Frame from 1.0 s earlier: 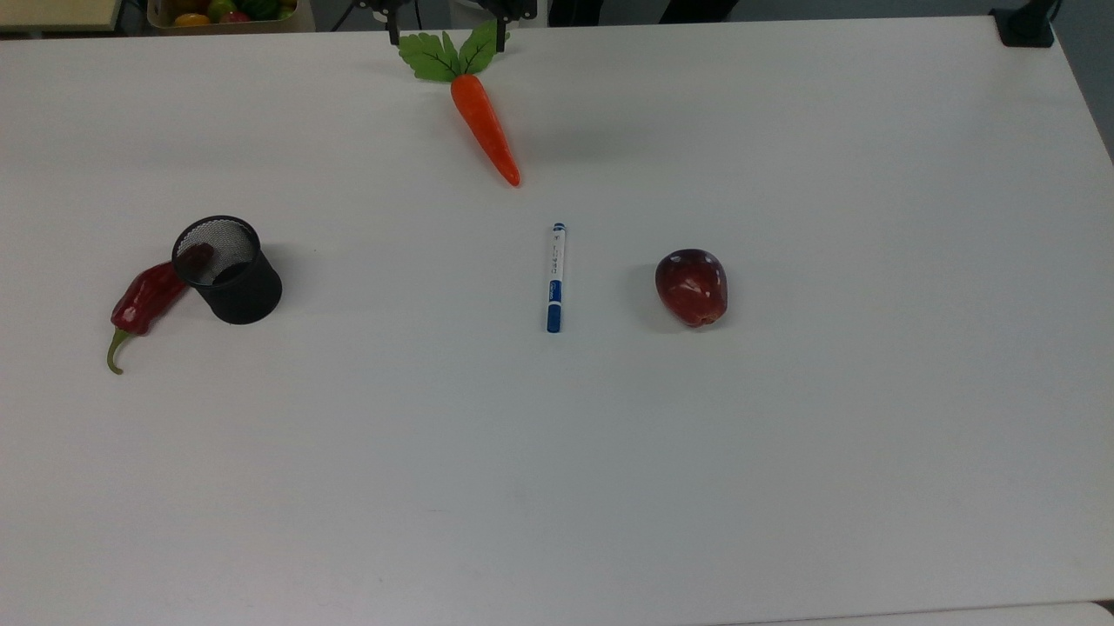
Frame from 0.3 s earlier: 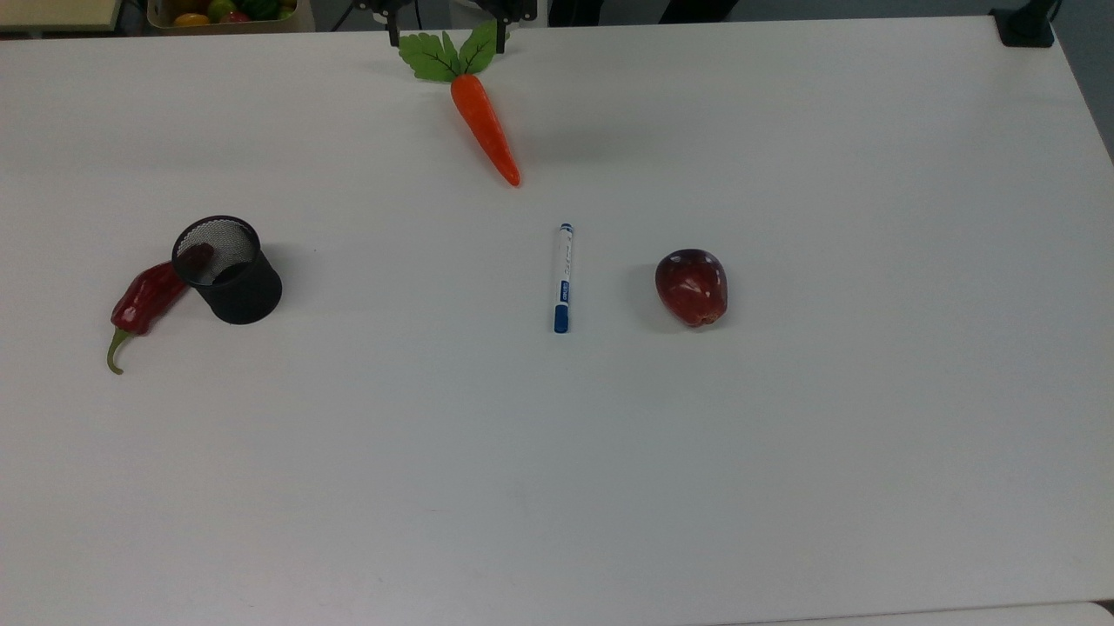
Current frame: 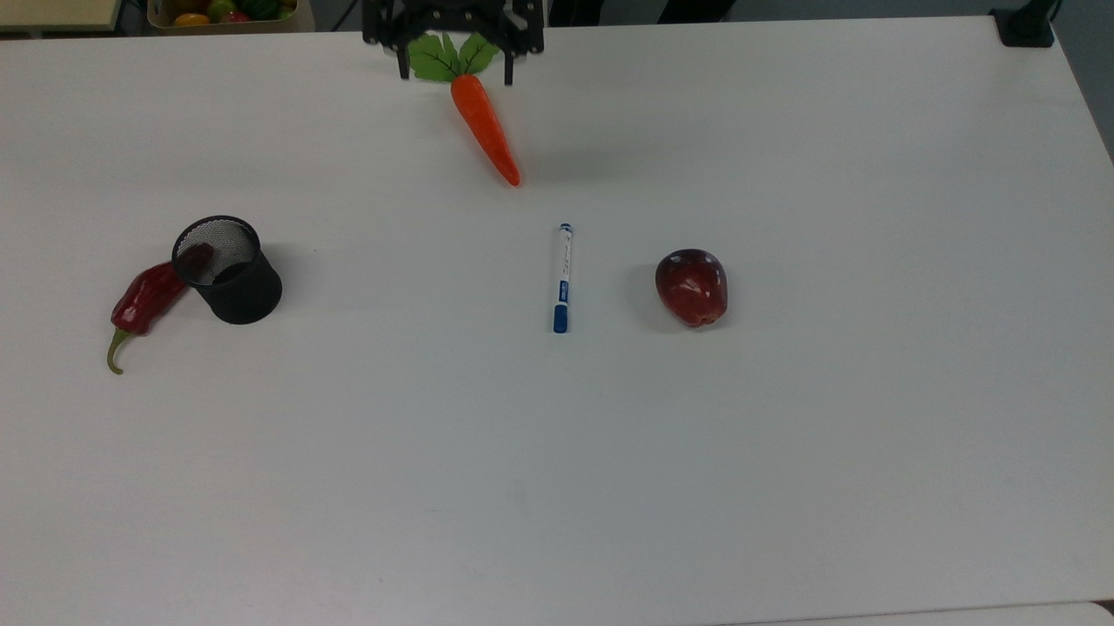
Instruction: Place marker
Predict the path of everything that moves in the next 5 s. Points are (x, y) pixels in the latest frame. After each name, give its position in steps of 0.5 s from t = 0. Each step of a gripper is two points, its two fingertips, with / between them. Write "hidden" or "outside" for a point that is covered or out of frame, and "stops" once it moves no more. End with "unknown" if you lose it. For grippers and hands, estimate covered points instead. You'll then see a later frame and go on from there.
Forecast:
blue and white marker: (564, 278) (564, 278) (564, 278) (563, 278) (562, 278) (550, 277) (550, 277) (548, 252) (509, 215) (363, 215) (204, 234)
gripper: (408, 71)/(501, 76) (453, 166)/(538, 171) (495, 234)/(573, 238) (507, 275)/(581, 277) (528, 301)/(570, 302) (541, 305)/(558, 305) (543, 305)/(556, 305) (543, 295)/(556, 295) (512, 240)/(527, 241) (339, 230)/(354, 234) (152, 244)/(166, 250)

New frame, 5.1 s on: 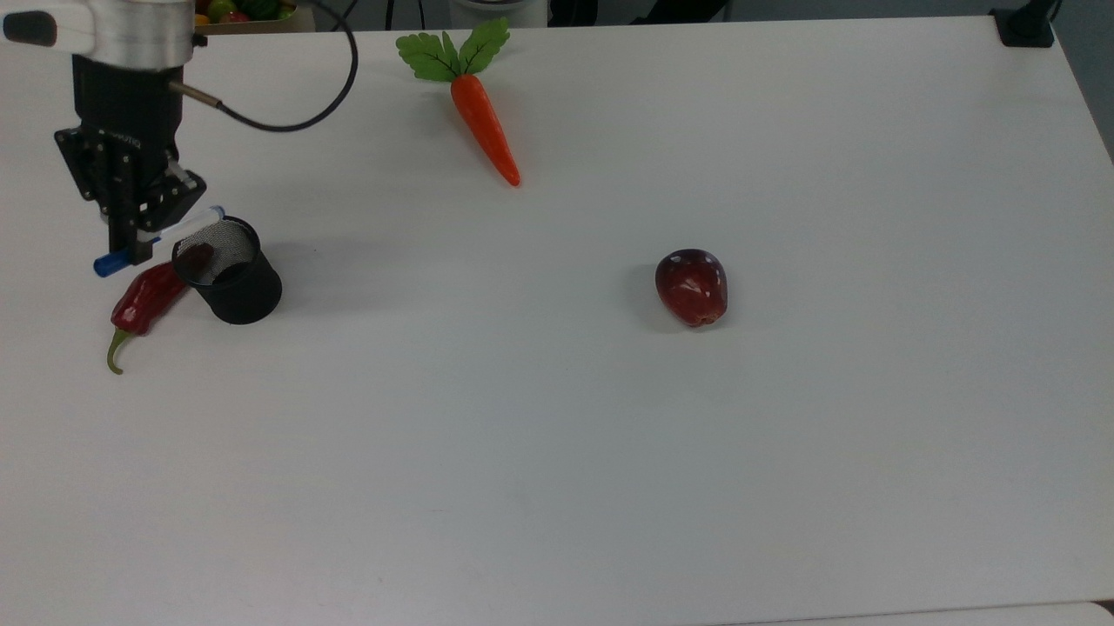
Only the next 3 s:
blue and white marker: (158, 240) (174, 270) (188, 271) (212, 268) stops
gripper: (128, 253)/(142, 260) (147, 286)/(160, 292) (159, 286)/(173, 293) (132, 263)/(199, 294) (215, 229)/(300, 259) (377, 147)/(469, 163) (386, 27)/(483, 27)

